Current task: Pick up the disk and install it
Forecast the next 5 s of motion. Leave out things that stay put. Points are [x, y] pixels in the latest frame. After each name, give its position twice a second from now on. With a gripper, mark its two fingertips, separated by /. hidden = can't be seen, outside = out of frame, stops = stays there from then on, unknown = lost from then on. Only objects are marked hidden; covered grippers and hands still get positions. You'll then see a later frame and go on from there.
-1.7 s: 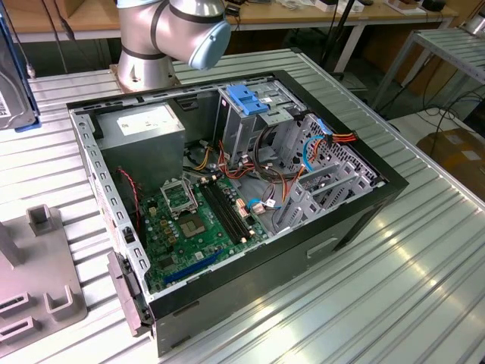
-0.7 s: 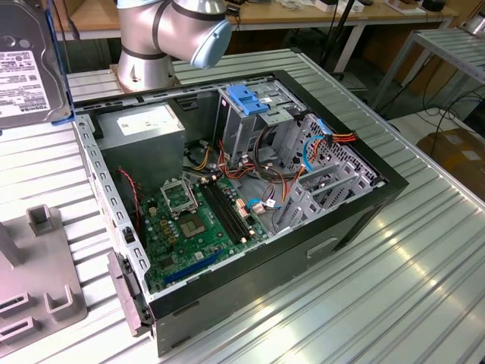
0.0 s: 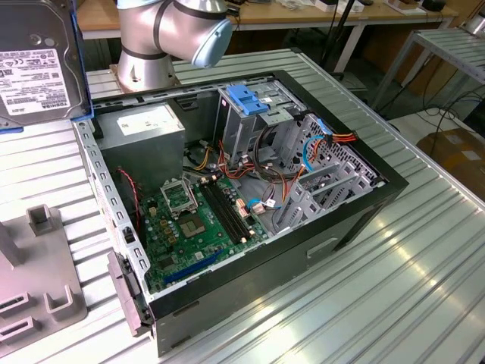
hard disk in blue caddy: [32, 59] [43, 58] [59, 57] [81, 55] [100, 53] [118, 52] [121, 52] [126, 53] [132, 55] [139, 56] [148, 57]
gripper: outside outside/[2, 44] [21, 28]/[25, 42] [49, 27]/[54, 40] [72, 26]/[78, 39] [92, 25]/[99, 37] [94, 25]/[101, 37] [99, 26]/[106, 38] [105, 29]/[113, 42] [112, 30]/[119, 43] [122, 31]/[130, 43]

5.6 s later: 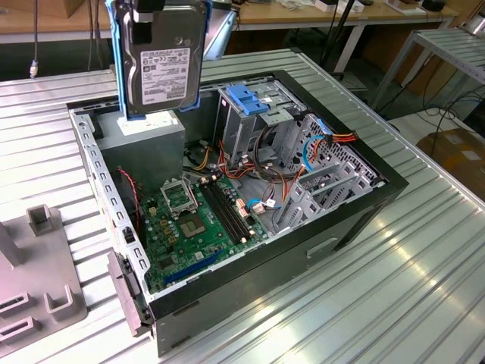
hard disk in blue caddy: [161, 57] [171, 57] [179, 57] [183, 57] [185, 57] [187, 59] [192, 64] [194, 66] stops
gripper: [137, 31]/[145, 43] [149, 31]/[157, 43] [158, 31]/[167, 43] [161, 31]/[170, 43] [162, 31]/[171, 43] [163, 31]/[172, 43] [168, 36]/[177, 49] [171, 39]/[181, 52] [173, 41]/[183, 53] stops

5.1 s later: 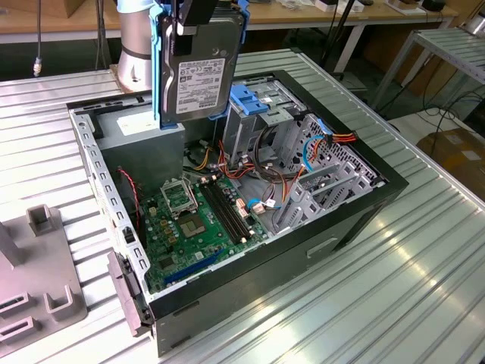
hard disk in blue caddy: [197, 67] [201, 67] [205, 67] [208, 67] [212, 67] [216, 67] [220, 67] [223, 69] [226, 72] [232, 79] [239, 87]
gripper: [175, 41]/[185, 54] [175, 41]/[185, 54] [182, 41]/[192, 53] [191, 40]/[201, 52] [195, 40]/[206, 52] [197, 40]/[207, 52] [200, 41]/[210, 54] [203, 44]/[214, 56] [206, 46]/[216, 58] [211, 51]/[222, 64] [219, 59]/[231, 73]

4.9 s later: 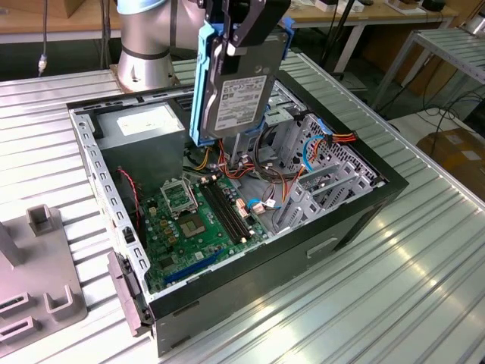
hard disk in blue caddy: [238, 86] [245, 92] [252, 99] [260, 107] [264, 108] [268, 108] [282, 106] [291, 108] [296, 112] [308, 114] [320, 117]
gripper: [217, 57]/[229, 70] [226, 66]/[238, 79] [234, 73]/[246, 87] [241, 80]/[254, 95] [243, 82]/[257, 97] [250, 82]/[263, 96] [266, 79]/[280, 94] [274, 81]/[288, 95] [281, 87]/[295, 102] [288, 93]/[302, 108] [306, 92]/[321, 106]

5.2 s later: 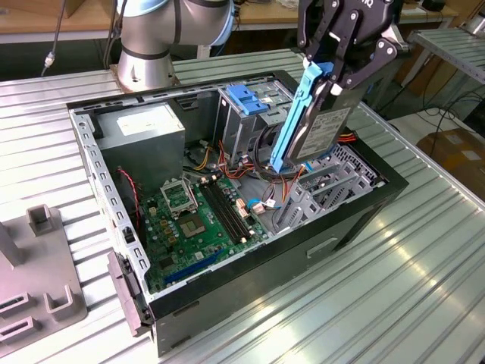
hard disk in blue caddy: [324, 118] [333, 124] [343, 128] [355, 130] [355, 131] [356, 132] [356, 131] [355, 131] [355, 131] [354, 134] [353, 136]
gripper: [311, 92]/[325, 106] [315, 95]/[330, 108] [332, 105]/[347, 119] [344, 106]/[359, 120] [348, 106]/[363, 120] [346, 108]/[361, 121] [345, 107]/[360, 120] [345, 107]/[360, 120] [345, 107]/[360, 120] [346, 108]/[360, 122] [344, 111]/[359, 124]

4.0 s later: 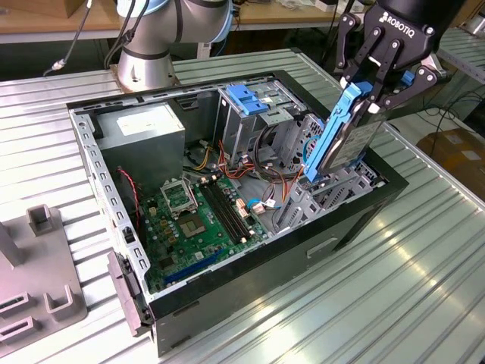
hard disk in blue caddy: [355, 131] [354, 134] [353, 136] [352, 138] [352, 139] [350, 141] [349, 143] [348, 145] [346, 149] [343, 153] [342, 155]
gripper: [345, 107]/[360, 120] [346, 108]/[360, 122] [344, 111]/[359, 124] [342, 114]/[356, 128] [343, 115]/[357, 128] [341, 118]/[355, 131] [340, 120]/[354, 133] [339, 121]/[353, 134] [337, 125]/[351, 138] [334, 130]/[347, 143] [332, 134]/[345, 147]

